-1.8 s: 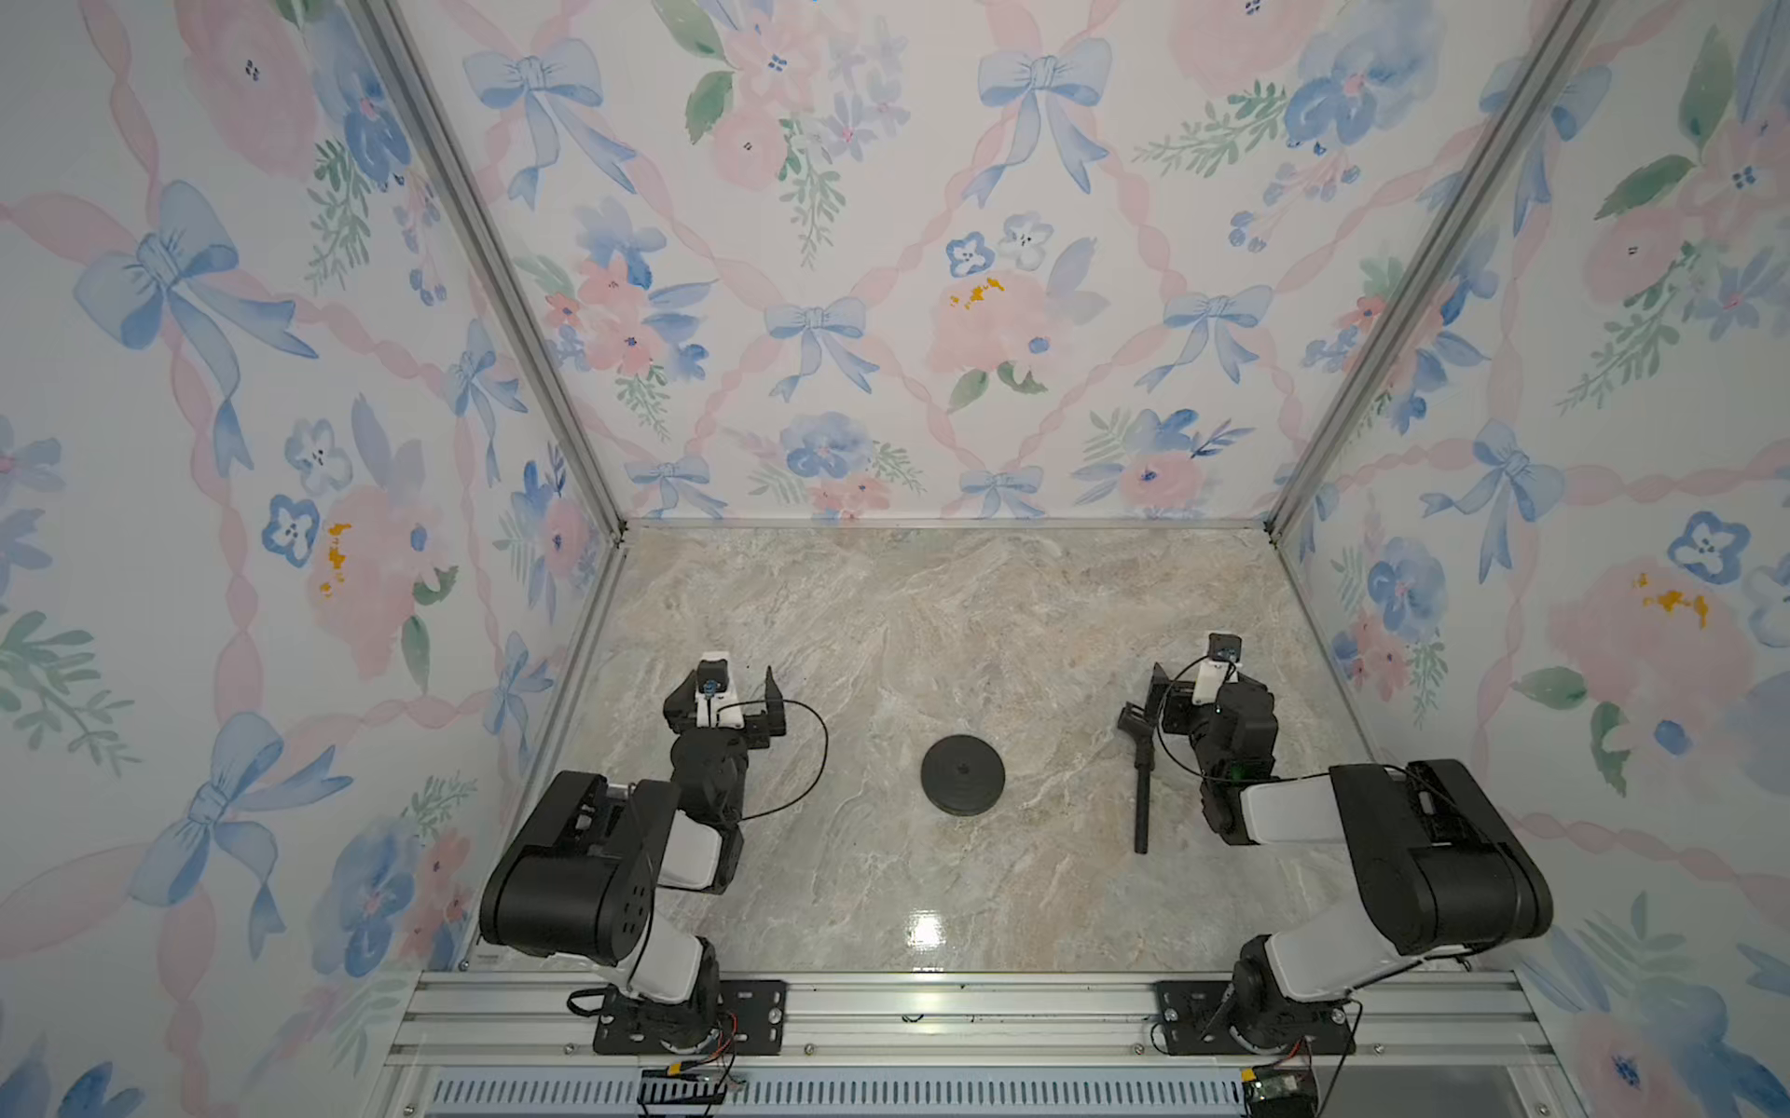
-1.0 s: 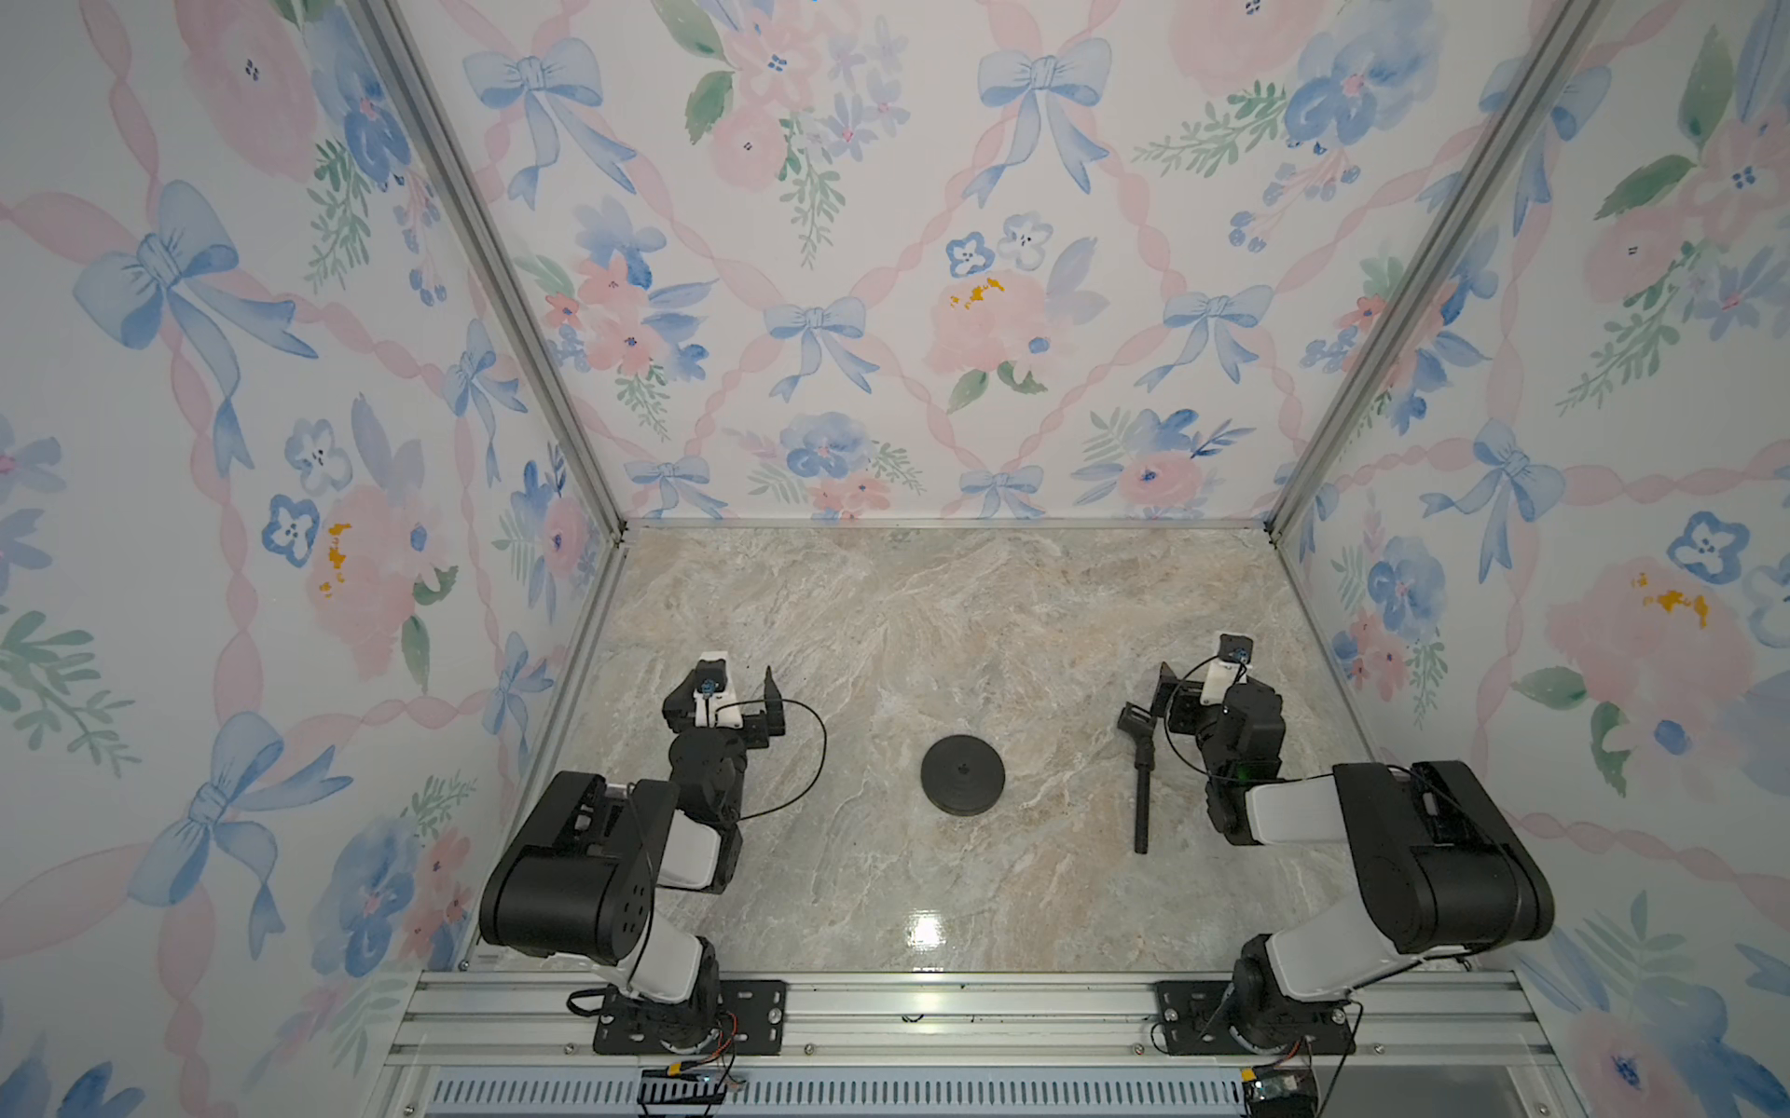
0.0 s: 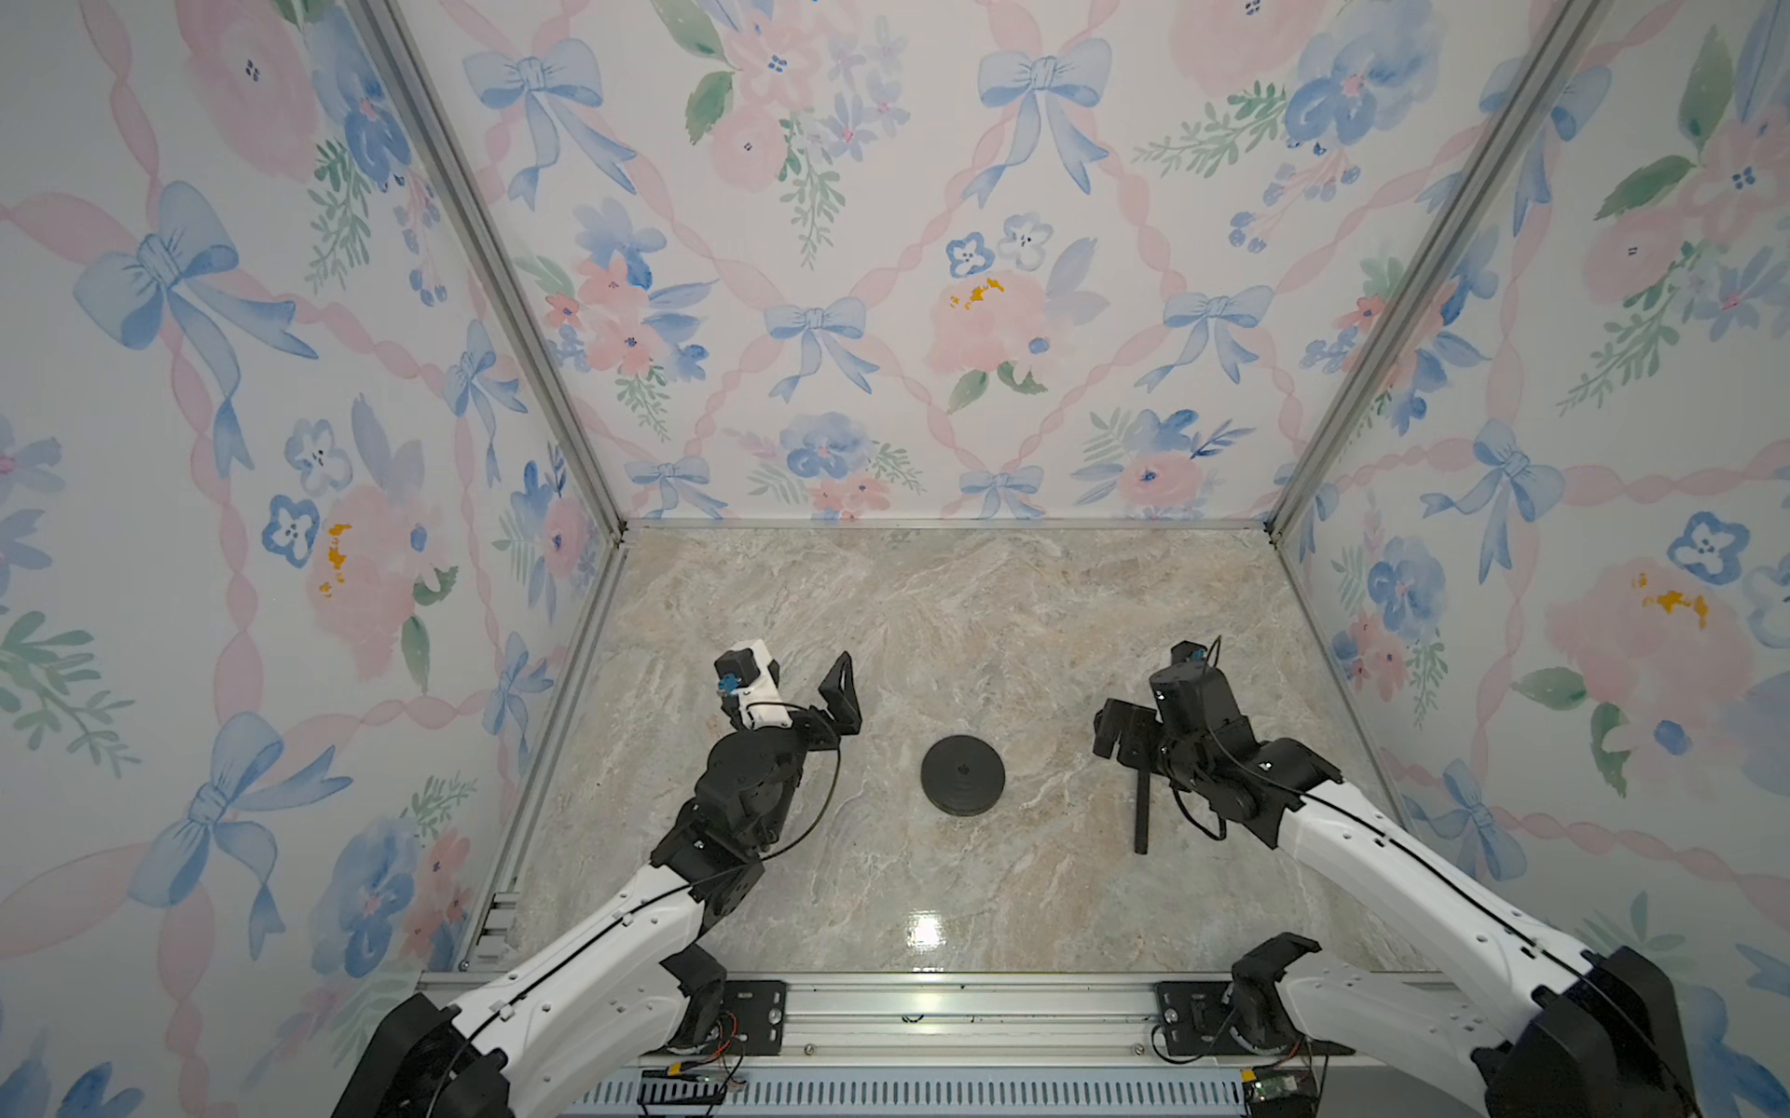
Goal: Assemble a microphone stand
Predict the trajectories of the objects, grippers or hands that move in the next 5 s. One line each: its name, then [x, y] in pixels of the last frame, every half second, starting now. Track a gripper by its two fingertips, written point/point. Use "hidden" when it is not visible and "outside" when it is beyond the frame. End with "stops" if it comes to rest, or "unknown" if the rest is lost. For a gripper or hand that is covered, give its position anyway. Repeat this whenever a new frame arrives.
black pole with microphone clip: [1138, 771] [1138, 771] [1138, 770] [1114, 763] [1035, 755] [1015, 757] [995, 759] [987, 759] [986, 752] [979, 739] [976, 735]
robot's left gripper: [778, 662]/[845, 655] [816, 697]/[877, 687] [898, 725]/[960, 732] [918, 713]/[978, 722] [949, 700]/[991, 703] [944, 708]/[982, 711] [968, 718]/[982, 720] [958, 704]/[981, 710] [963, 697]/[980, 702] [972, 661]/[995, 674] [985, 692]/[1008, 707]
robot's right gripper: [1102, 717]/[1172, 736] [1128, 772]/[1170, 786] [1134, 768]/[1170, 780] [1124, 751]/[1140, 754] [1008, 744]/[1022, 734] [982, 749]/[995, 735] [968, 752]/[981, 737] [973, 745]/[986, 730] [969, 738]/[983, 723] [976, 749]/[1016, 703] [993, 762]/[1024, 713]

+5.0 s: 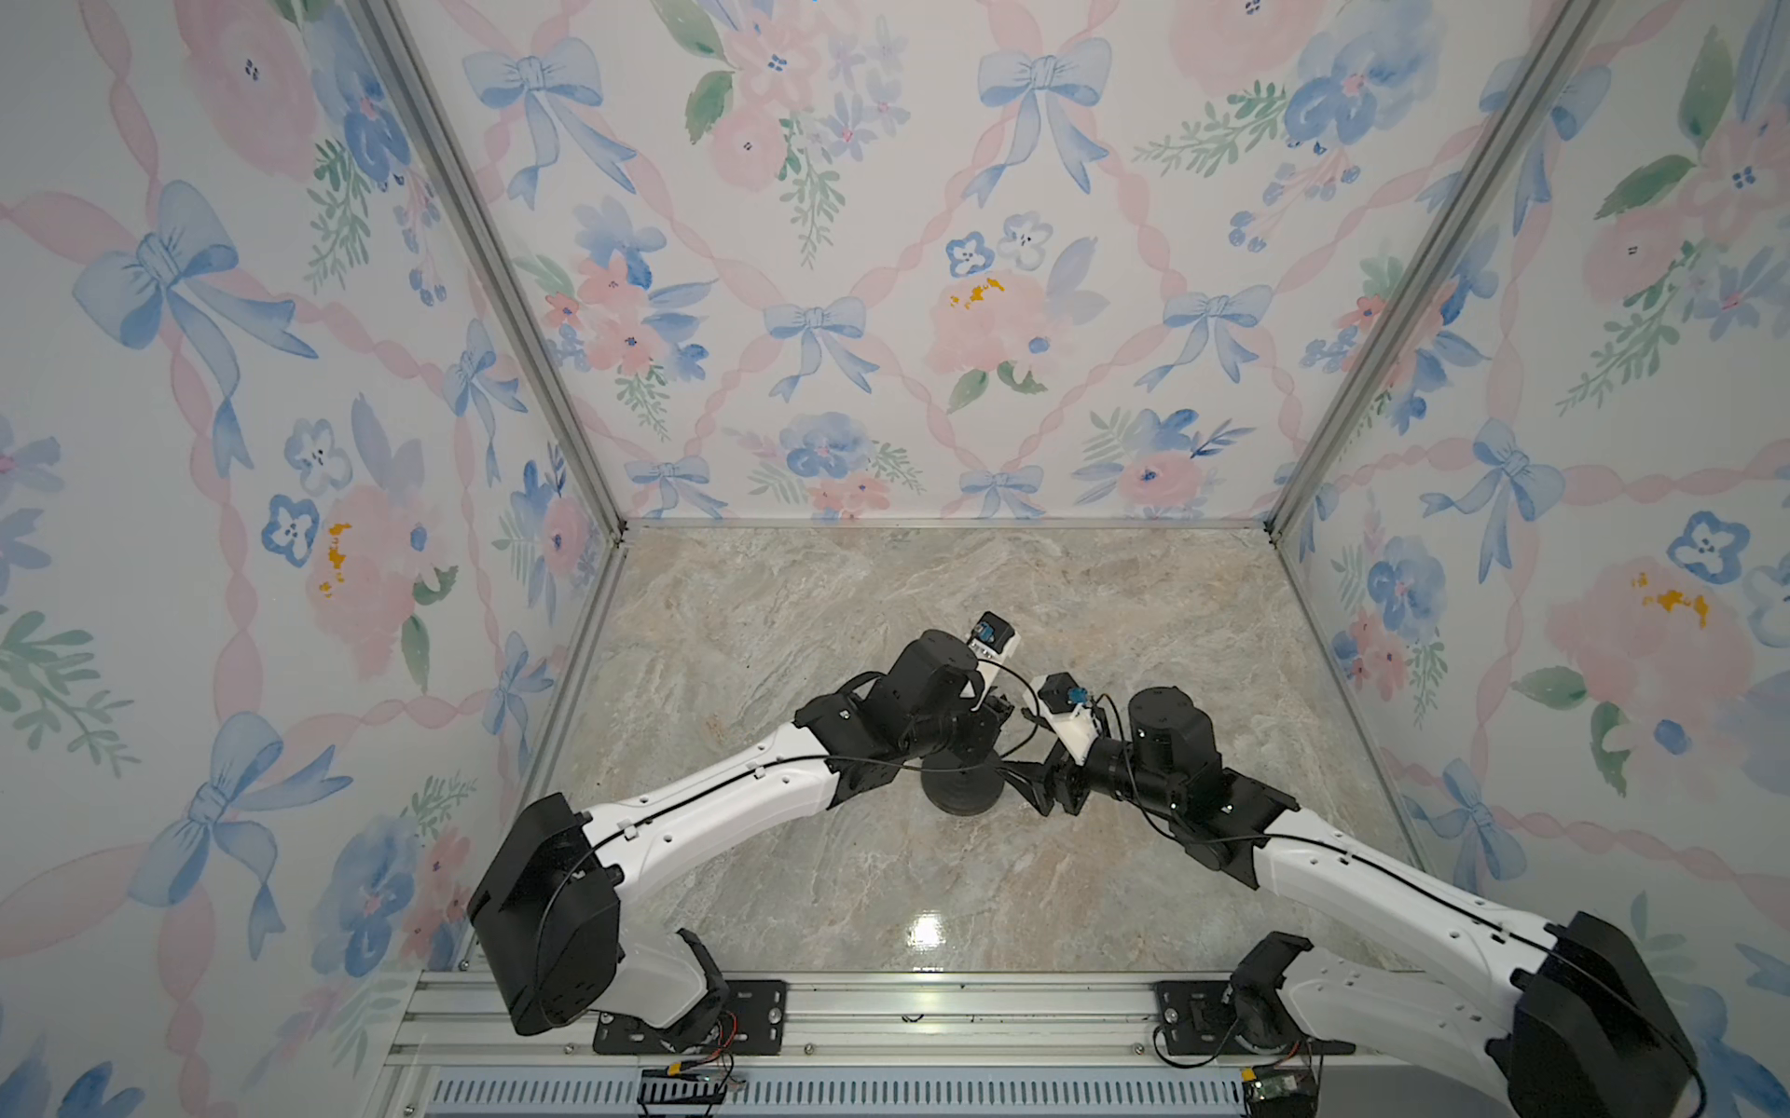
robot's right gripper: [993, 762]/[1024, 713] [995, 758]/[1026, 709] [995, 758]/[1026, 709] [995, 758]/[1027, 708] [995, 758]/[1026, 709] [995, 765]/[1021, 725] [992, 761]/[1011, 729] [981, 758]/[997, 731] [982, 751]/[1001, 716] [960, 730]/[977, 700] [955, 724]/[962, 710]

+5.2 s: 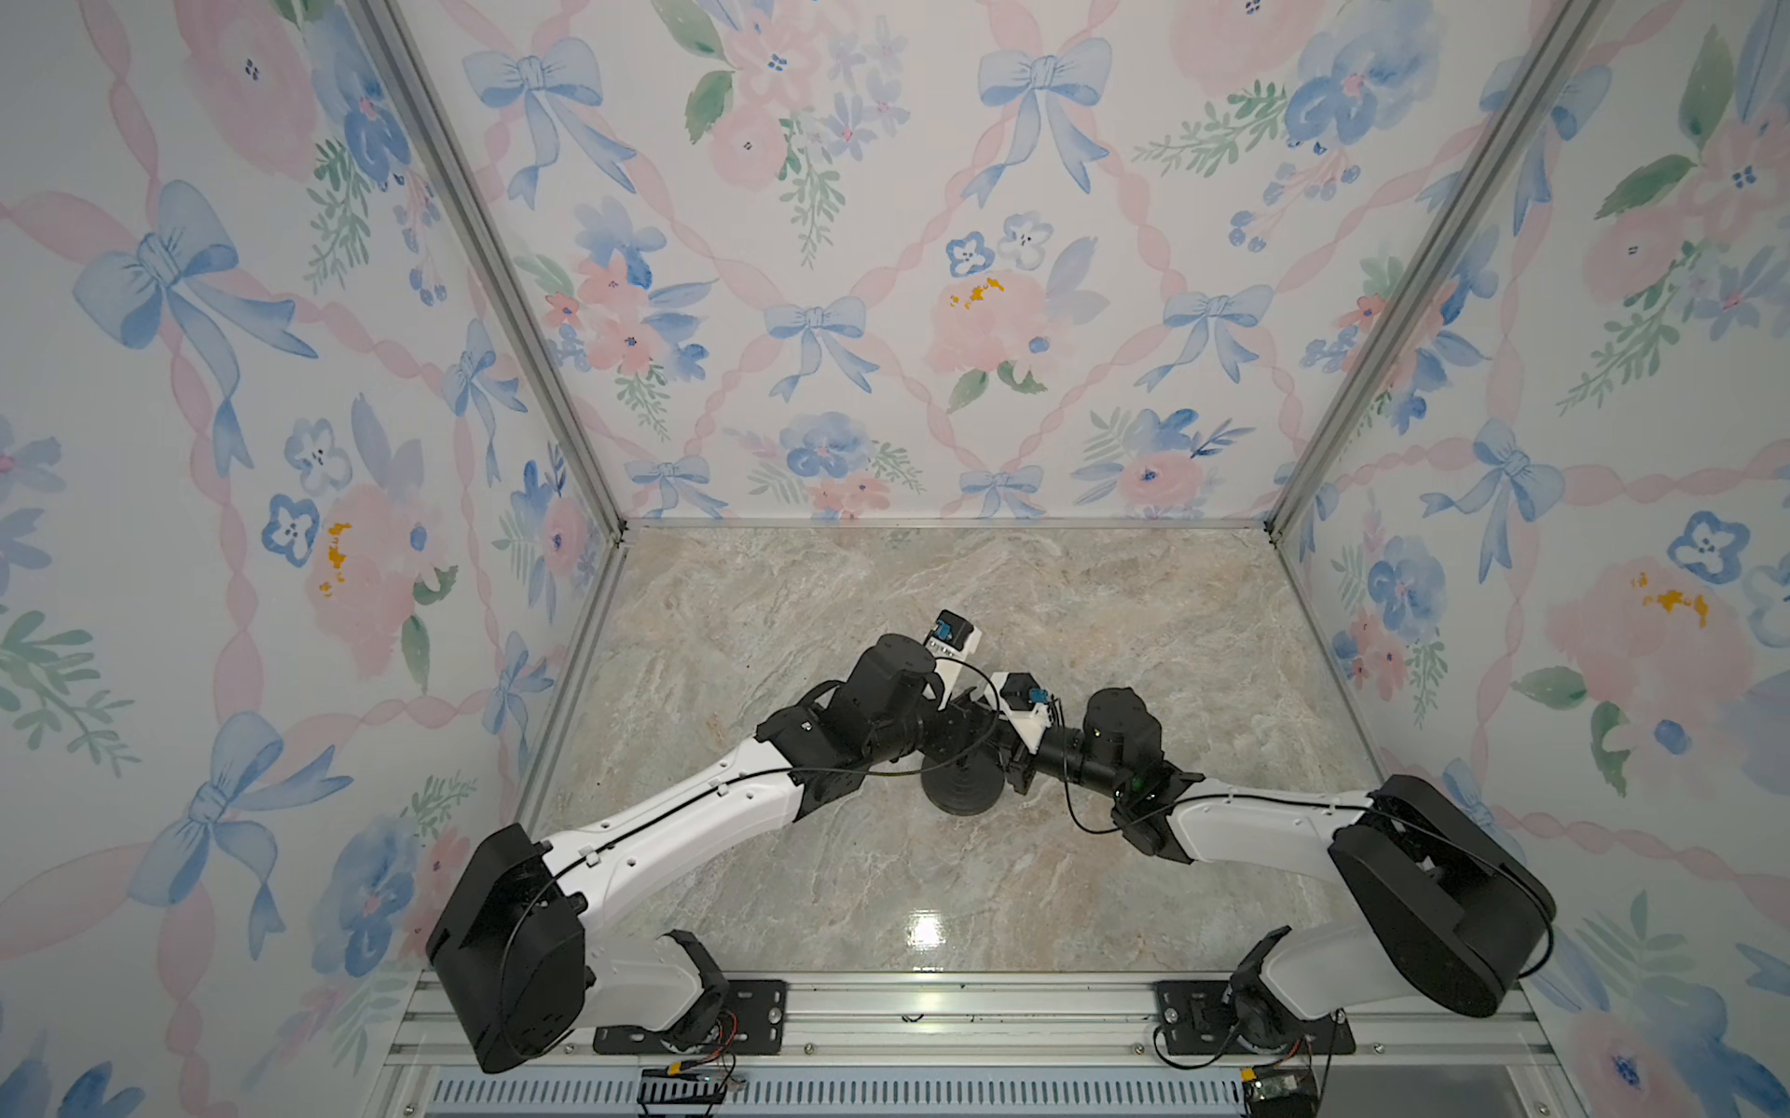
robot's left gripper: [949, 687]/[996, 713] [927, 690]/[978, 721] [959, 700]/[974, 715] [958, 707]/[968, 726] stops
robot's right gripper: [955, 726]/[963, 712] [955, 726]/[963, 711] [954, 725]/[961, 710] [951, 734]/[959, 716] [978, 757]/[993, 714] [967, 724]/[973, 685] [971, 698]/[974, 669] [962, 707]/[961, 679] stops

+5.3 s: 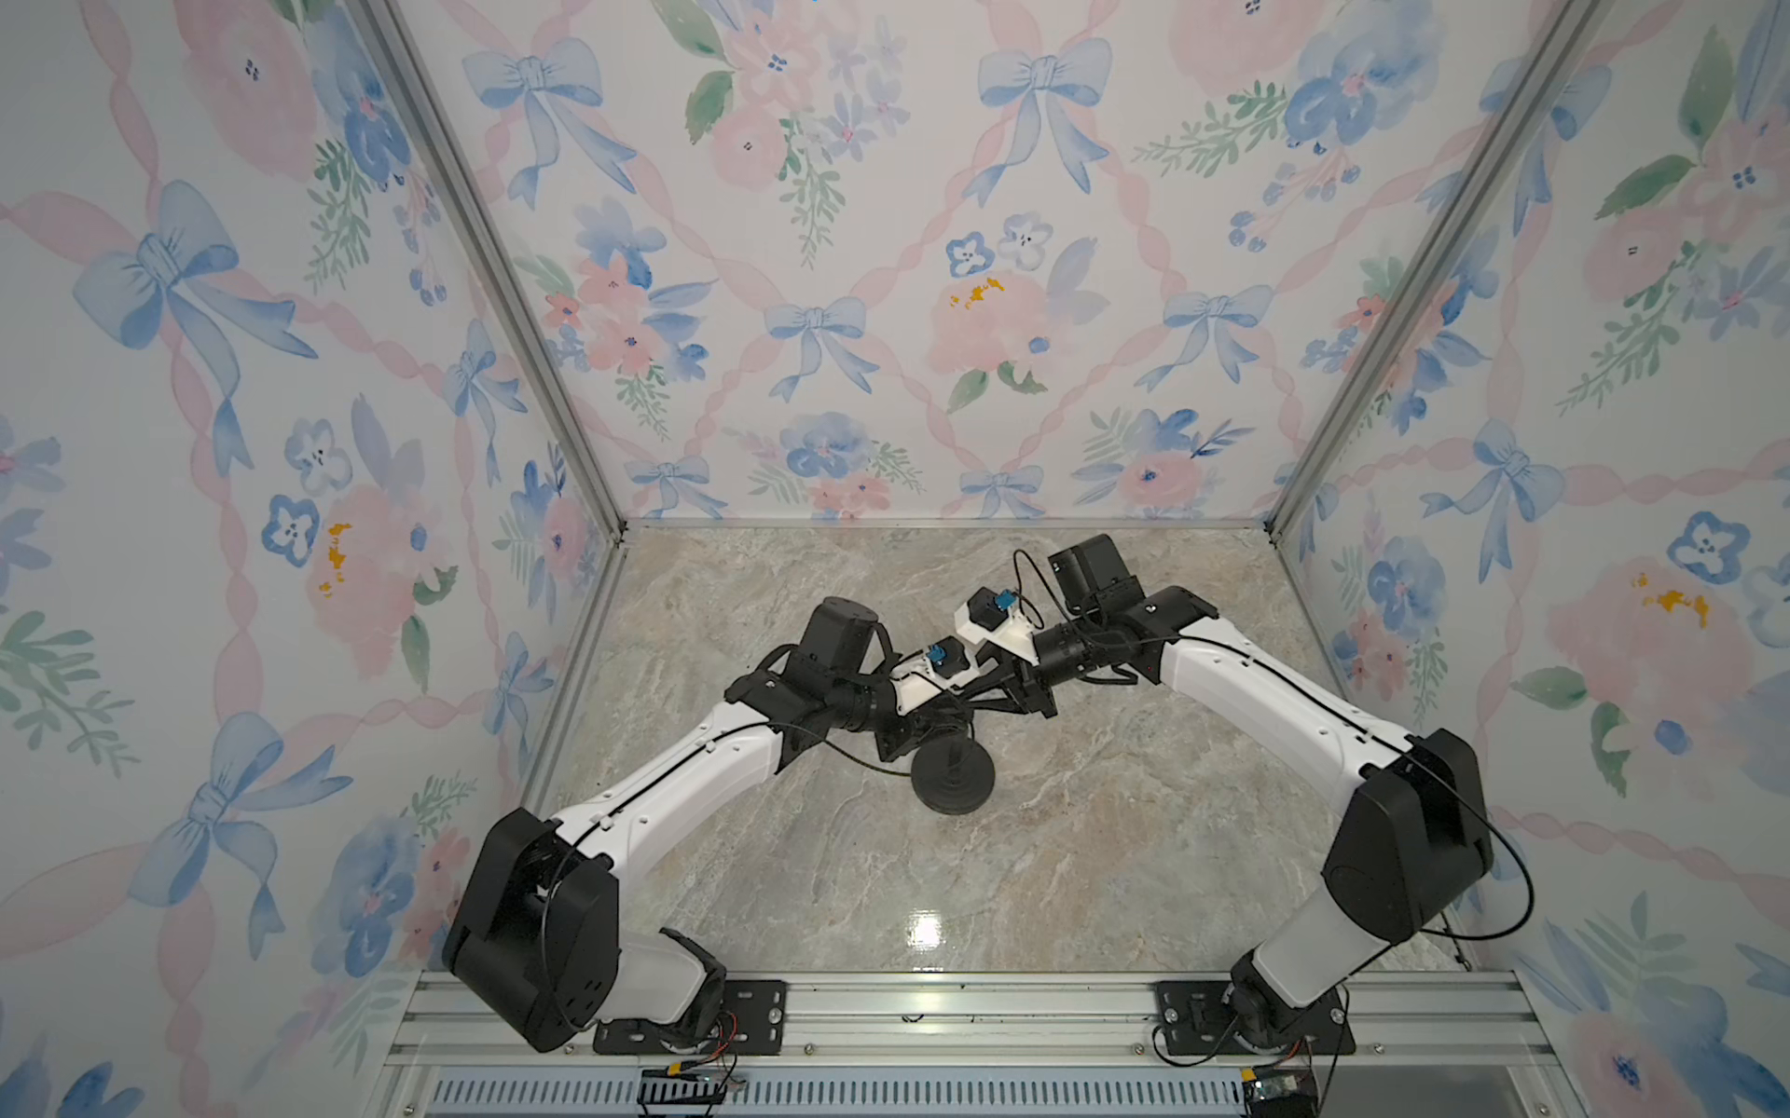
robot's left gripper: [954, 703]/[961, 725] [953, 702]/[960, 725] [955, 700]/[963, 724] [949, 691]/[958, 723] [900, 676]/[932, 713] [840, 723]/[887, 725] [895, 752]/[920, 748] [905, 778]/[926, 774] [911, 780]/[932, 776] [911, 780]/[932, 776] [896, 765]/[924, 758]

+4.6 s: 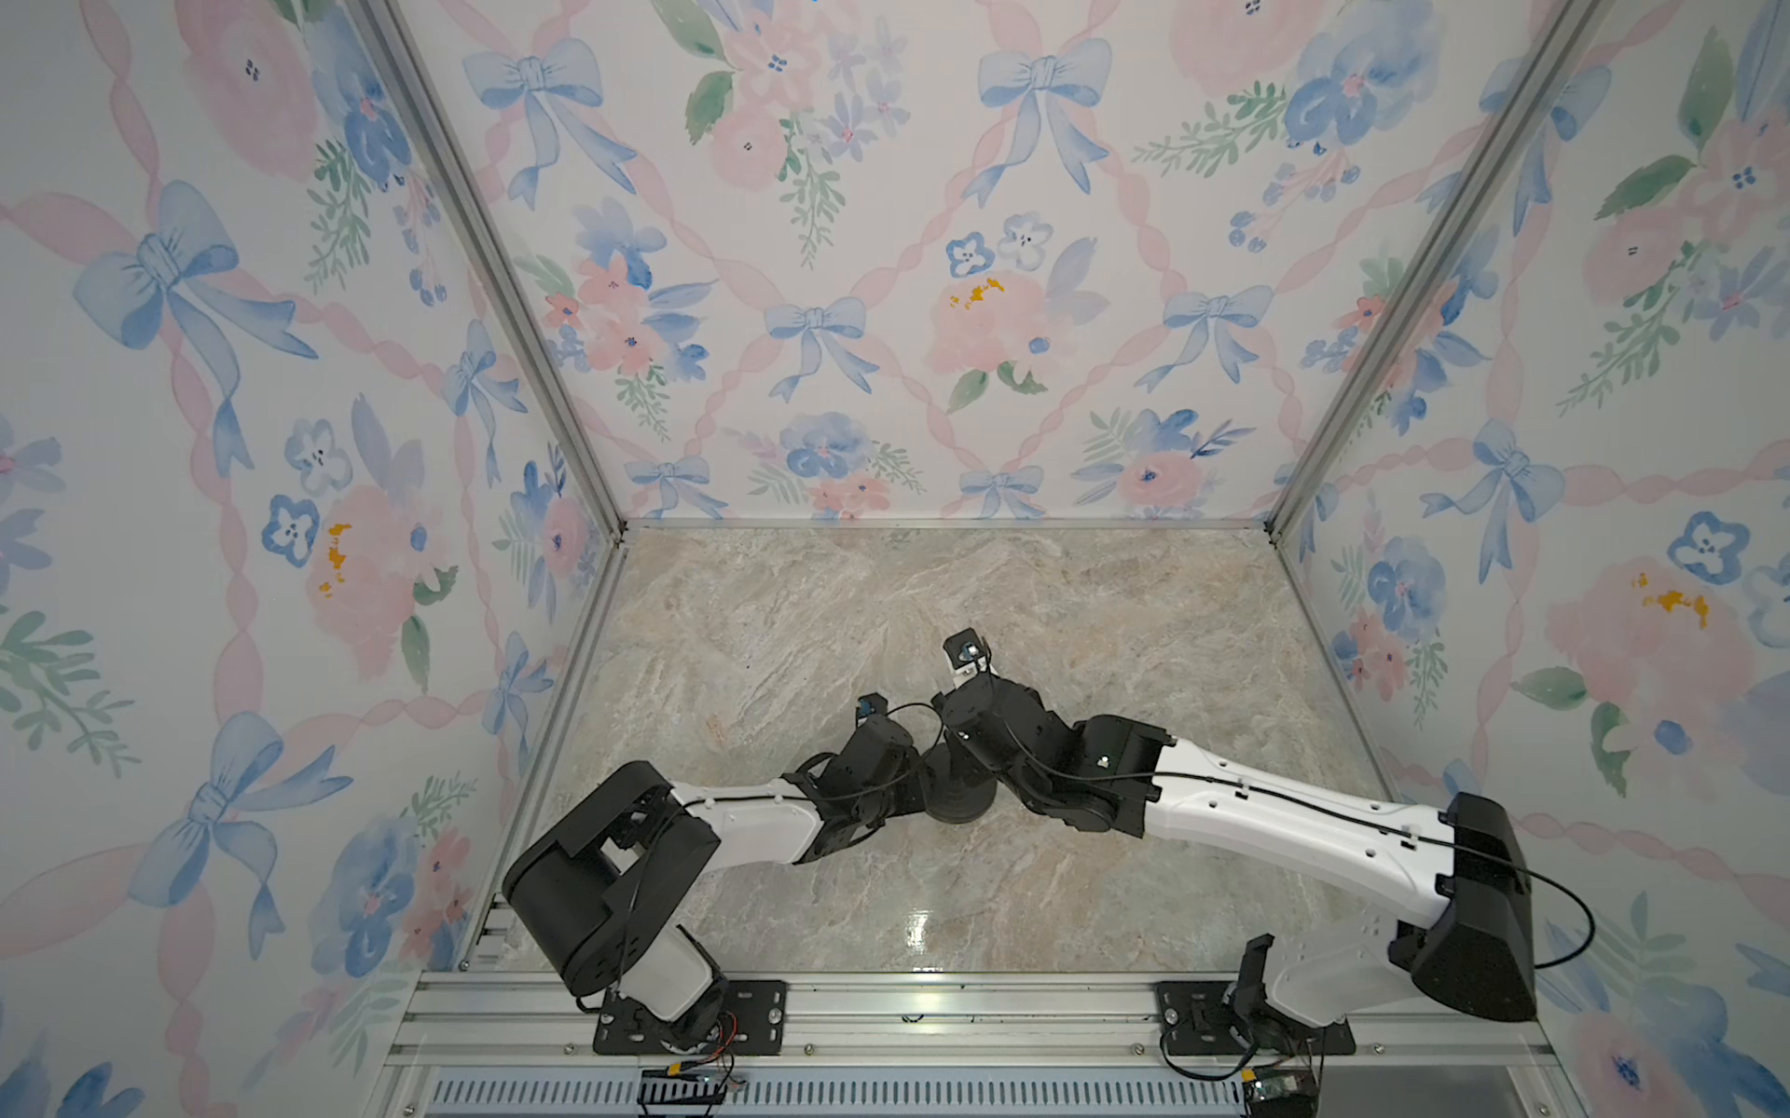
robot's left gripper: [911, 780]/[932, 776] [885, 745]/[915, 737] [896, 731]/[934, 755] [923, 740]/[970, 793] [958, 728]/[989, 766] [968, 727]/[980, 742] stops
robot's right gripper: [965, 710]/[969, 707] [967, 714]/[971, 713] [971, 714]/[976, 713] [975, 715]/[979, 714] [977, 716]/[981, 716] [978, 716]/[982, 715] [962, 733]/[997, 719] [1006, 751]/[1009, 694] [999, 731]/[969, 685] stops

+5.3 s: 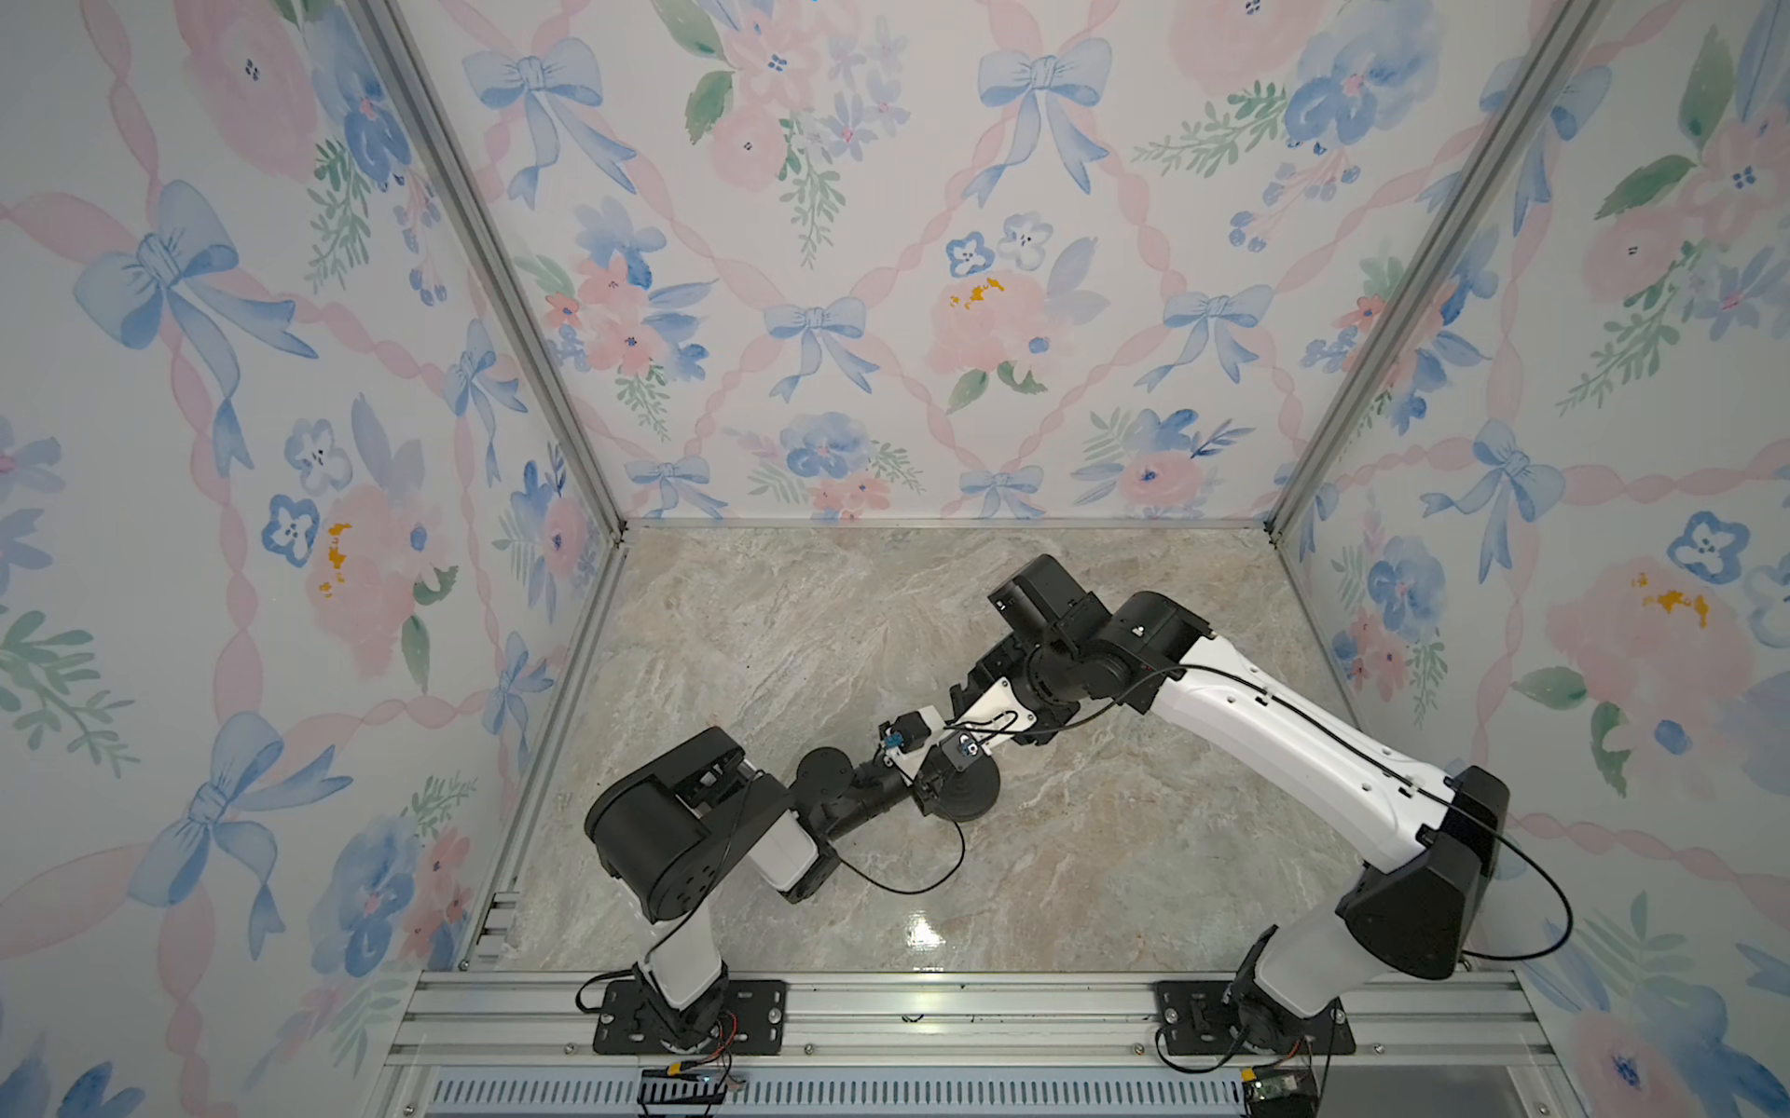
robot's left gripper: [971, 725]/[981, 740] [971, 726]/[981, 741] [969, 728]/[981, 747] [957, 725]/[979, 755] [931, 745]/[977, 800] [931, 767]/[976, 814] [935, 769]/[977, 819] [956, 726]/[991, 779] [957, 749]/[986, 797] [957, 743]/[984, 785] [961, 739]/[989, 779]
robot's right gripper: [998, 719]/[972, 686] [989, 713]/[968, 689] [983, 707]/[971, 693] [984, 711]/[978, 702] [989, 714]/[984, 706] [997, 714]/[993, 707] [1005, 719]/[1003, 712] stops

